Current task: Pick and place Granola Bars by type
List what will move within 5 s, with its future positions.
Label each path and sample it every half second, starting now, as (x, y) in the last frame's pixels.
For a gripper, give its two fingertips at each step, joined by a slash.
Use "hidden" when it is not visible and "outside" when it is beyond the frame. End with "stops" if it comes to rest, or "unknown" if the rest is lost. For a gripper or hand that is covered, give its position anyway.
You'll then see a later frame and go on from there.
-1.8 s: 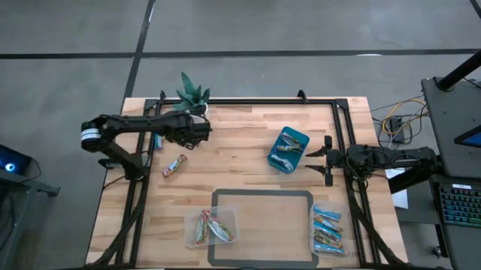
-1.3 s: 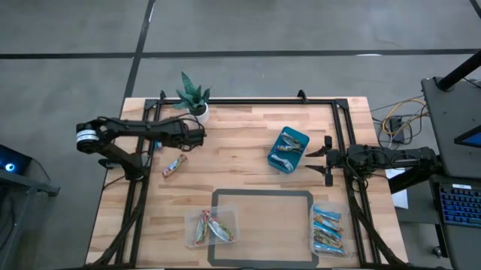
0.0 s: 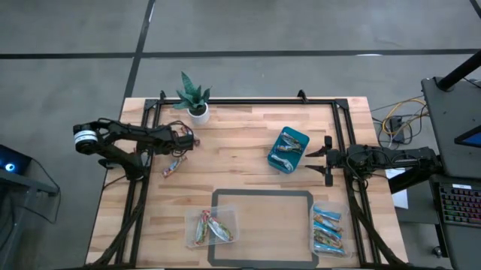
blue granola bar: hidden hidden hidden hidden hidden hidden (194, 185) (204, 204) (209, 214) (220, 217) (229, 218)
robot's left gripper: (157, 141)/(166, 143) (156, 143)/(163, 144) (162, 143)/(162, 143) (166, 141)/(166, 141) (175, 148)/(175, 148) (182, 169)/(182, 169) (190, 192)/(190, 192) (198, 217)/(198, 217) (206, 227)/(206, 227) (219, 230)/(219, 230) (230, 231)/(230, 231)

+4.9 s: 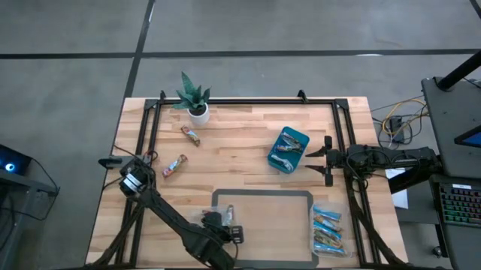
robot's left gripper: (229, 231)/(229, 231) (231, 231)/(231, 231) (230, 230)/(234, 230) (226, 227)/(233, 228) (225, 225)/(232, 227) (219, 220)/(227, 222) (220, 213)/(228, 218) (224, 188)/(232, 190) (204, 167)/(212, 166) (196, 151)/(203, 148) (189, 141)/(197, 139)

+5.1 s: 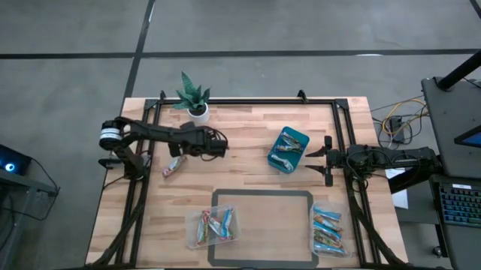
red and brown granola bar: hidden hidden hidden hidden hidden hidden hidden (205, 177) (214, 201) (216, 220) (217, 221)
robot's left gripper: (191, 139)/(198, 137) (193, 139)/(199, 136) (194, 137)/(200, 134) (196, 139)/(202, 137) (201, 141)/(201, 141) (200, 145)/(200, 145) (203, 158)/(203, 158) (206, 185)/(206, 185) (218, 214)/(218, 214) (216, 231)/(216, 231) (214, 231)/(216, 231)

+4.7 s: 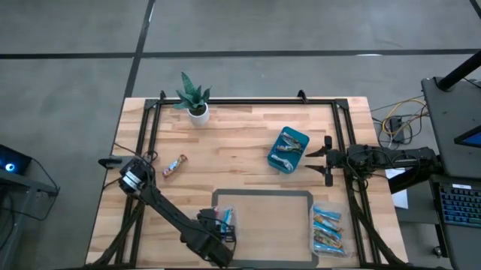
robot's left gripper: (215, 231)/(215, 231) (213, 231)/(217, 231) (208, 227)/(219, 228) (211, 229)/(224, 231) (206, 204)/(219, 208) (190, 171)/(201, 179) (174, 165)/(183, 174) (175, 161)/(183, 169) (175, 159)/(183, 166) (179, 161)/(181, 163) (185, 154)/(185, 154)

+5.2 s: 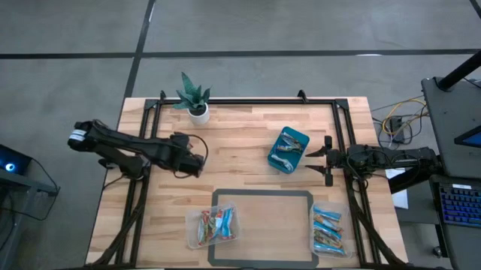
robot's left gripper: (185, 153)/(186, 153) (200, 175)/(201, 175) (204, 208)/(204, 208) (200, 217)/(201, 217) (202, 220)/(202, 220) (204, 220)/(207, 220) (201, 216)/(211, 216) (209, 190)/(221, 196) (216, 169)/(223, 180) (202, 161)/(206, 173) (190, 162)/(194, 170)

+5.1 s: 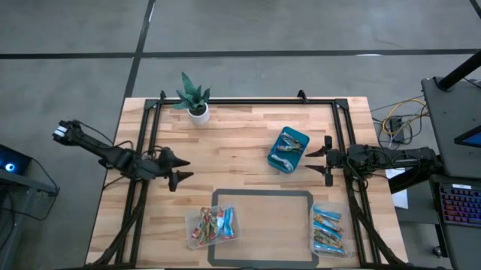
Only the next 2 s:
robot's left gripper: (190, 163)/(193, 172) (191, 170)/(190, 181) (188, 178)/(182, 190) stops

